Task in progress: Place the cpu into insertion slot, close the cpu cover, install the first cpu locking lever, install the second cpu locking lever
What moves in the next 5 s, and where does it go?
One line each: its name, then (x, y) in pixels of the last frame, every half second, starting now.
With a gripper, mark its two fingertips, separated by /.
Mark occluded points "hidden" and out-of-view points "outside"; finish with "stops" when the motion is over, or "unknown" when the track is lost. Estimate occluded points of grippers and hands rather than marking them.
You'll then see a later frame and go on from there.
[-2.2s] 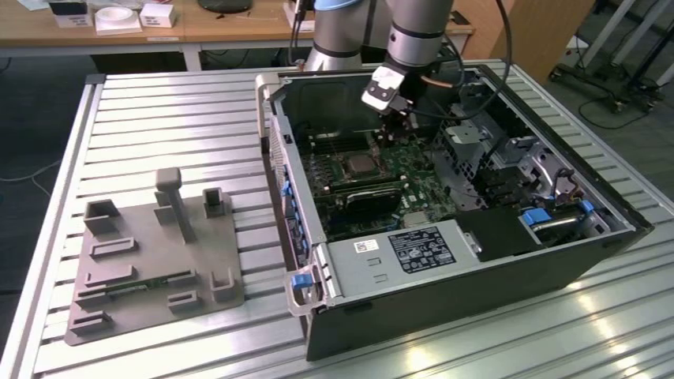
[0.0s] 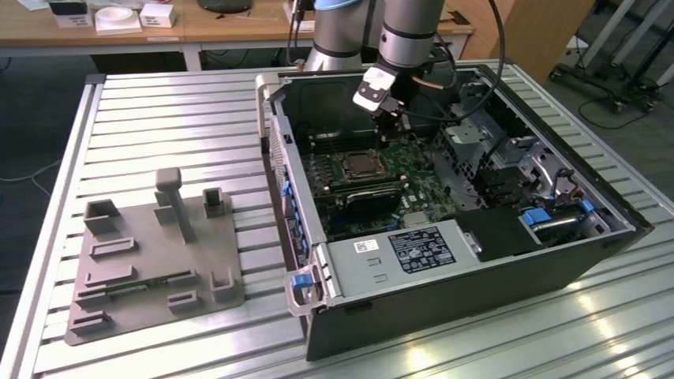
metal cpu locking lever: (380, 157) (380, 157) (380, 157) (377, 158) (375, 160) (373, 161) (370, 162) stops
gripper: (383, 149)/(383, 149) (382, 149)/(382, 149) (382, 149)/(382, 149) (377, 150)/(377, 150) (368, 153)/(368, 153) (362, 156)/(362, 156) (361, 157)/(361, 157) stops

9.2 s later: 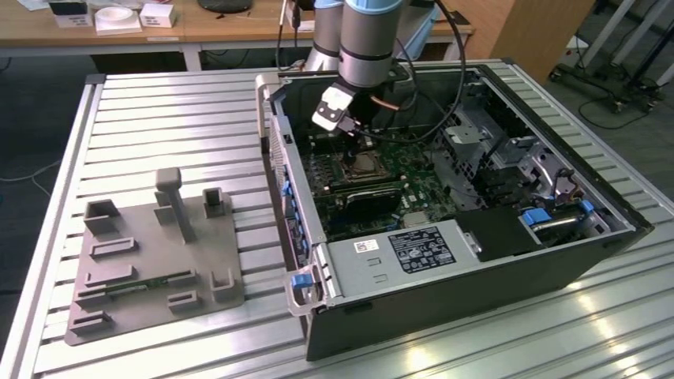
gripper: (351, 164)/(351, 163) (352, 163)/(352, 163) (356, 163)/(356, 163) (357, 162)/(357, 162) (358, 158)/(358, 158) stops

